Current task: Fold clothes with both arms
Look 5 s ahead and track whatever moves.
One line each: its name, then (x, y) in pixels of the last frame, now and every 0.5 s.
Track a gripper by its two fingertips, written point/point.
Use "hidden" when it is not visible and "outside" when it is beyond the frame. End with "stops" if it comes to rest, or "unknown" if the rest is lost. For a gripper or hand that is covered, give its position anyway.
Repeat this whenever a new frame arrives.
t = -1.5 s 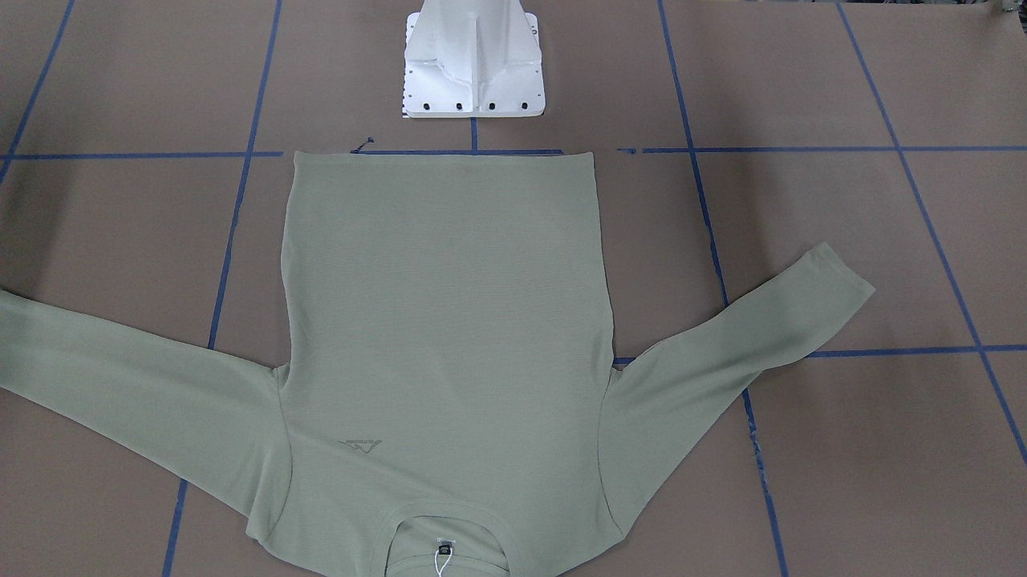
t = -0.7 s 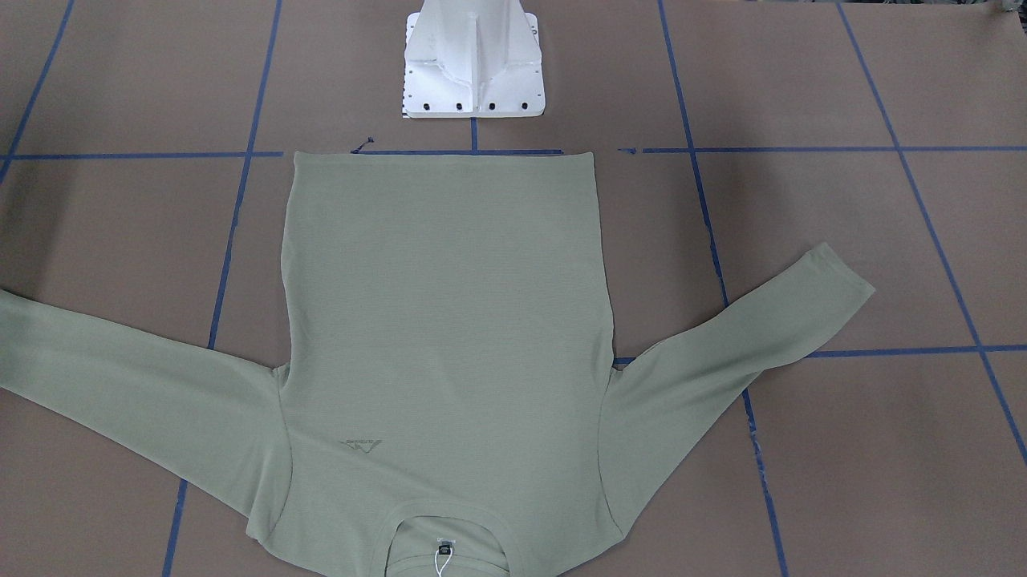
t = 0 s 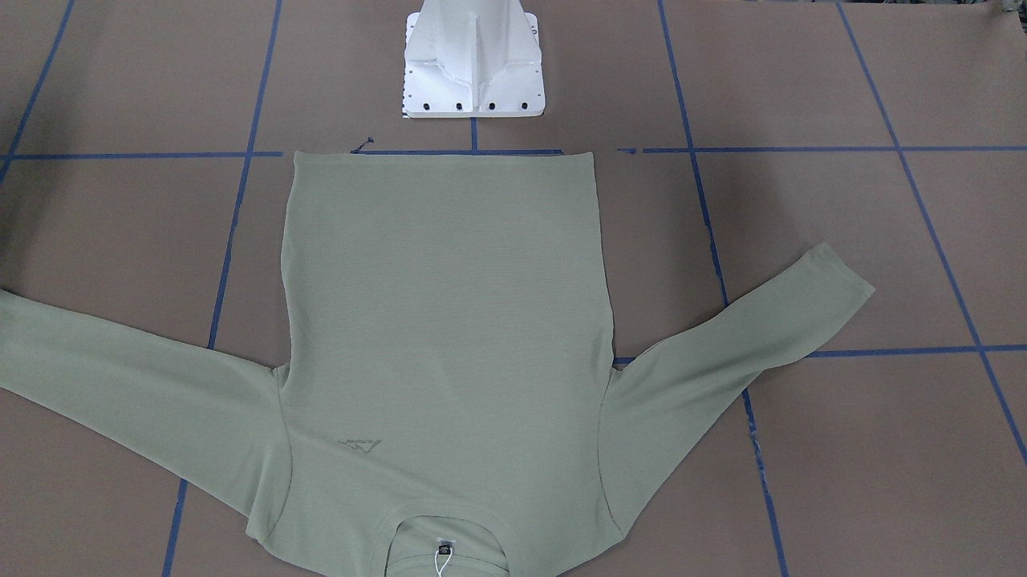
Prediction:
green long-sleeved shirt: (440, 375) (440, 375) (440, 375) (440, 375) (440, 375) (443, 375) (454, 376) (466, 376) (473, 376) stops
robot's right gripper: outside outside outside outside outside outside (75, 384)/(74, 384) (322, 411)/(321, 412) (522, 385)/(520, 385) (586, 357)/(585, 357) (637, 322)/(603, 336)

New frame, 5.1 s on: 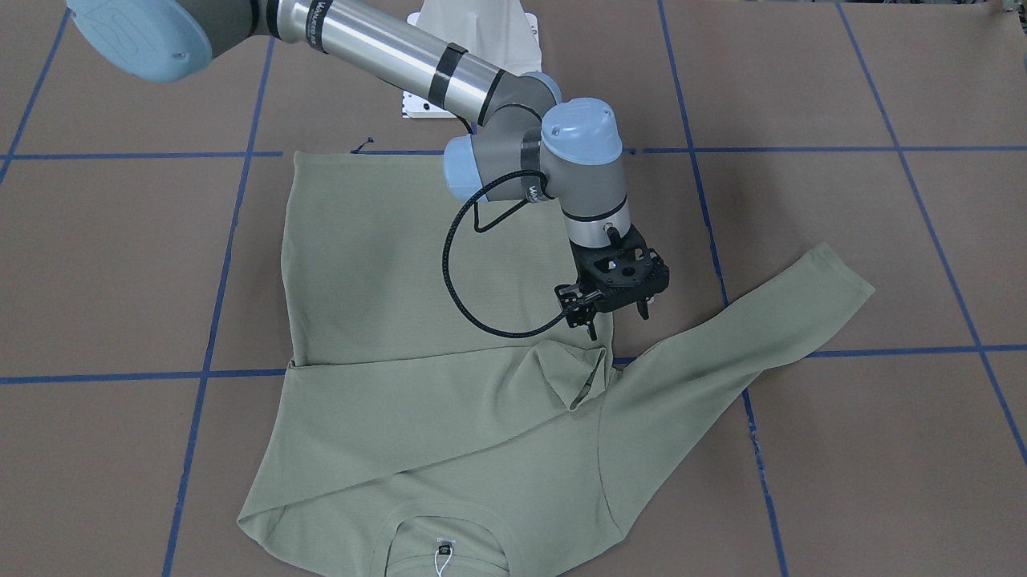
robot's left gripper: outside outside/(1016, 252) (954, 267)/(905, 273) (880, 266)/(837, 282) (865, 264)/(823, 281) (864, 263)/(822, 280) (864, 264)/(823, 281) (849, 272)/(832, 279) (834, 273)/(833, 274) (801, 273)/(799, 274) (727, 320)/(725, 321)
robot's right gripper: (641, 319)/(597, 337) (612, 337)/(548, 354) (437, 338)/(363, 346) (217, 316)/(134, 330) (155, 288)/(74, 303) (150, 283)/(70, 297) (151, 282)/(71, 297) (153, 280)/(72, 295) (150, 280)/(70, 294) (133, 276)/(52, 288) (77, 255)/outside

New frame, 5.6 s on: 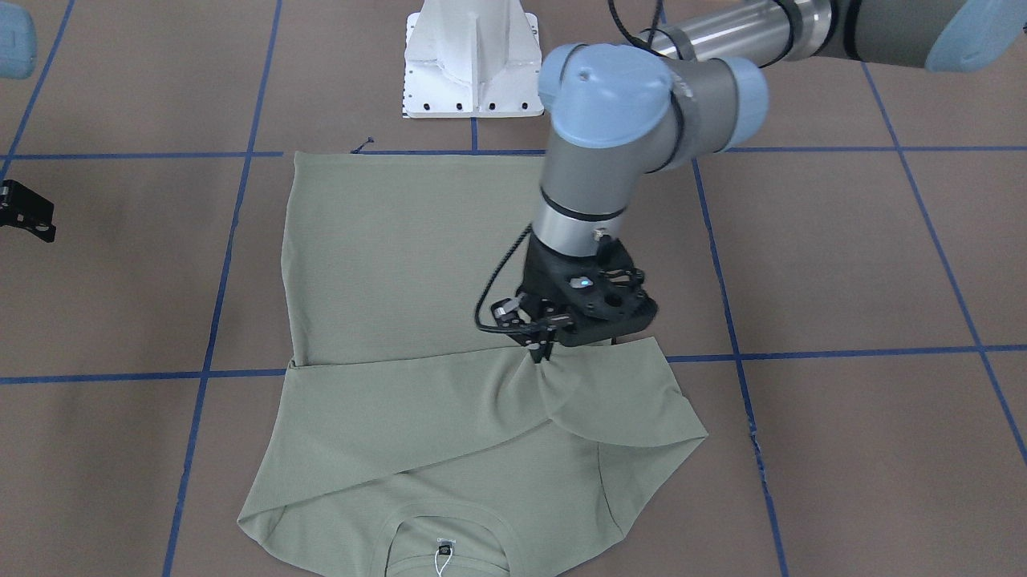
robot's left gripper: (552, 357)/(549, 357) (393, 321)/(391, 322) (351, 321)/(344, 323) (382, 324)/(324, 334) (462, 317)/(400, 323) (586, 275)/(526, 273) (619, 257)/(560, 252) (624, 255)/(565, 251) stops
robot's right gripper: (51, 236)/outside (51, 239)/outside (54, 243)/outside (63, 242)/outside (139, 250)/(71, 251) (264, 208)/(209, 207) (324, 169)/(274, 168) (328, 168)/(279, 165) (327, 167)/(280, 164) (312, 169)/(300, 168) (312, 163)/(310, 163)

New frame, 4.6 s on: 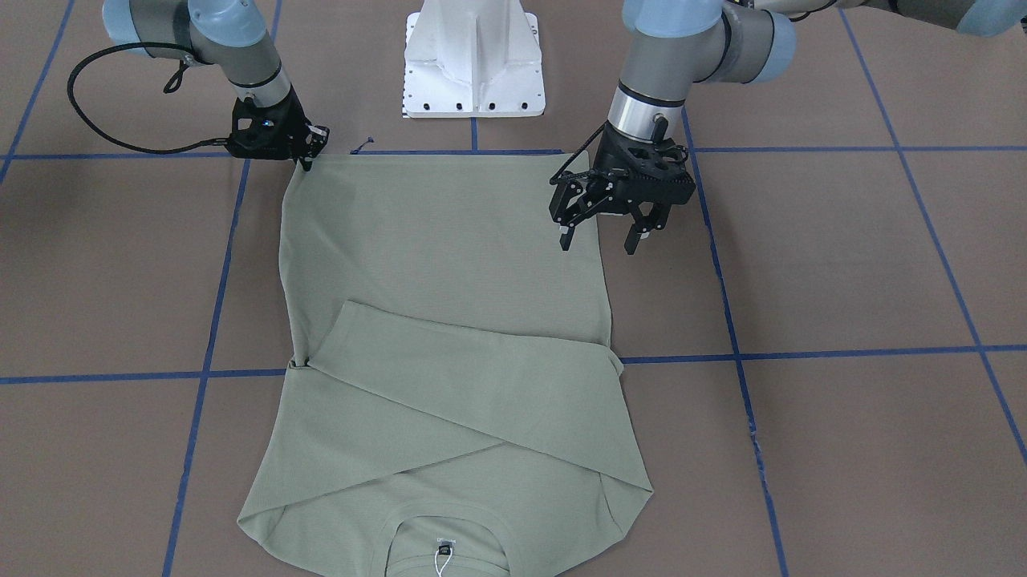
green long-sleeved shirt: (448, 377) (448, 377) (448, 377) (448, 377) (448, 377) (448, 377) (448, 377) (448, 377) (448, 377) (448, 377) (451, 342)
robot's left gripper: (625, 253)/(566, 248) (628, 251)/(570, 249) (611, 215)/(561, 217) (598, 182)/(552, 190) (600, 173)/(555, 184) (603, 162)/(560, 173) (597, 153)/(558, 164) (599, 154)/(560, 165) (598, 155)/(562, 166) (586, 161)/(574, 165) (576, 154)/(575, 155)

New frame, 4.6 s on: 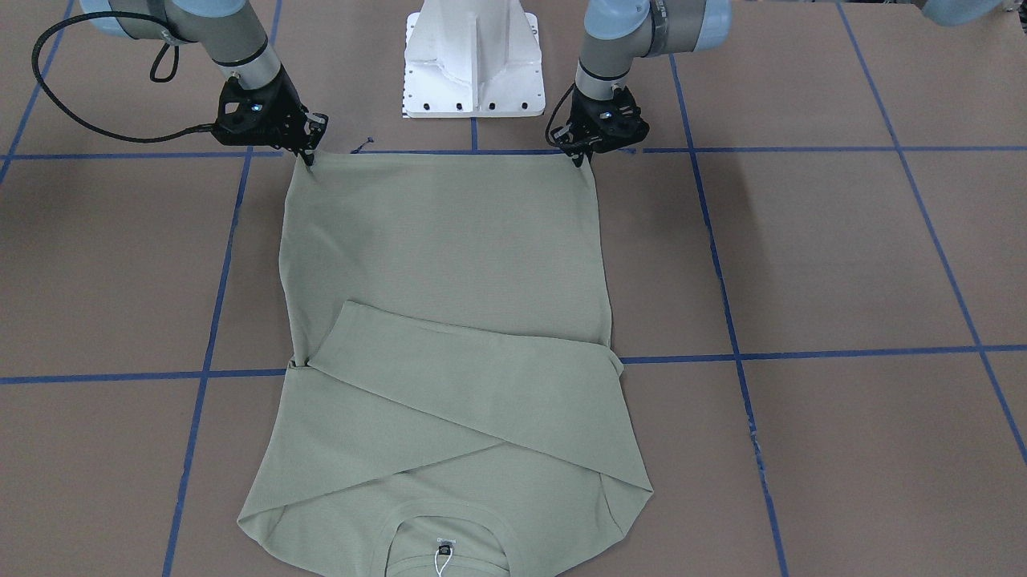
green long-sleeved shirt: (448, 377) (451, 335) (455, 294) (459, 252) (460, 279) (461, 310) (462, 328) stops
robot's left gripper: (586, 161)/(574, 165) (577, 150)/(575, 151) (585, 100)/(583, 101) (593, 37)/(591, 37) (594, 47)/(592, 47) (630, 136)/(628, 137) (641, 242)/(638, 242) (649, 324)/(647, 325) (659, 350)/(657, 350) (649, 364)/(647, 365) (649, 366)/(647, 367)
robot's right gripper: (310, 163)/(309, 163) (311, 162)/(309, 162) (313, 115)/(311, 116) (310, 33)/(308, 33) (312, 68)/(310, 69) (306, 175)/(304, 175) (306, 291)/(304, 291) (306, 352)/(304, 351) (296, 374)/(294, 373) (295, 394)/(293, 394) (296, 405)/(294, 404)

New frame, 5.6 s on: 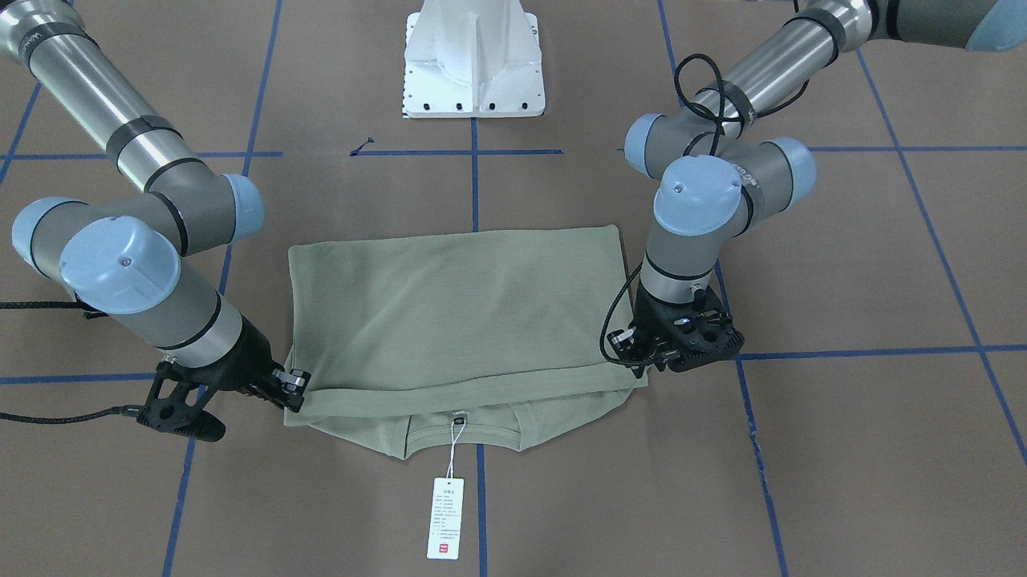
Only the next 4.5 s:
green long-sleeved shirt: (461, 337) (460, 337) (459, 337) (459, 337) (459, 337) (448, 327) (410, 291) (371, 255) (356, 234) (347, 218)
robot's left gripper: (656, 367)/(637, 373) (676, 359)/(623, 375) (673, 353)/(617, 368) (674, 352)/(619, 368) (676, 353)/(620, 368) (678, 353)/(622, 368) (678, 353)/(622, 368) (676, 351)/(620, 366) (673, 342)/(616, 355) (620, 283)/(566, 292)
robot's right gripper: (297, 405)/(291, 404) (308, 374)/(259, 369) (311, 275)/(262, 272) (323, 249)/(275, 247) (322, 254)/(278, 252) (308, 257)/(297, 256) (287, 231)/(286, 231) (277, 126)/(275, 126) (278, 61)/(275, 61) (306, 81)/(269, 79)

